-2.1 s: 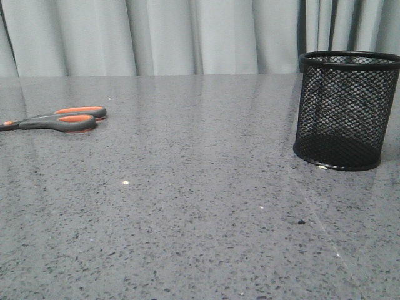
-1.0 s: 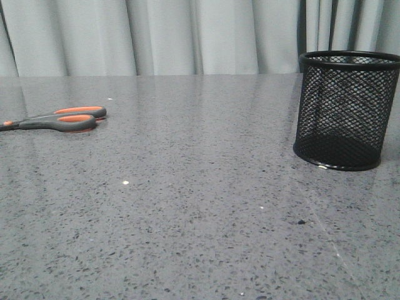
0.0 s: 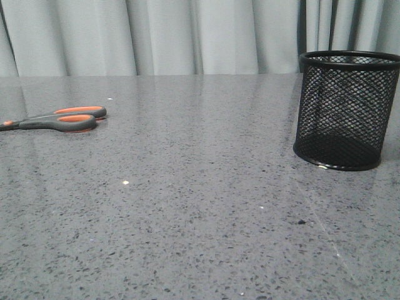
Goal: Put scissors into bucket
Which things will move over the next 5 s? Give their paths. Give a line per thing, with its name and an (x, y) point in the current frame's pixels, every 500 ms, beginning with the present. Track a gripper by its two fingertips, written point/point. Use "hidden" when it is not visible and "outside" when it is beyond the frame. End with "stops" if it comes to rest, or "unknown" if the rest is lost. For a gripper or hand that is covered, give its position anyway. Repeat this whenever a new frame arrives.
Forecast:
grey and orange scissors: (45, 122) (45, 122) (45, 122) (45, 122) (45, 122) (45, 122) (45, 122) (45, 123) (45, 118) (41, 75) (17, 2)
robot's left gripper: outside outside outside outside (45, 118)/(36, 134) (25, 123)/(18, 139) (39, 143)/(30, 159) (48, 151)/(39, 167) (50, 155)/(46, 163) (61, 106)/(60, 113) outside

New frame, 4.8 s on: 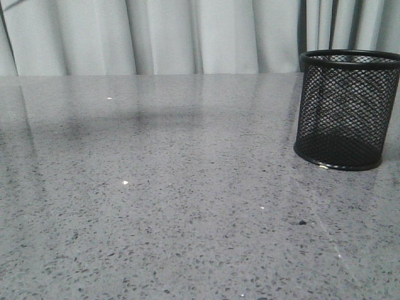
grey and orange scissors: (17, 2) hidden hidden hidden hidden (362, 6) (371, 30) (362, 52) (354, 68) (356, 78) (356, 78)
robot's left gripper: outside/(116, 5) outside outside stops

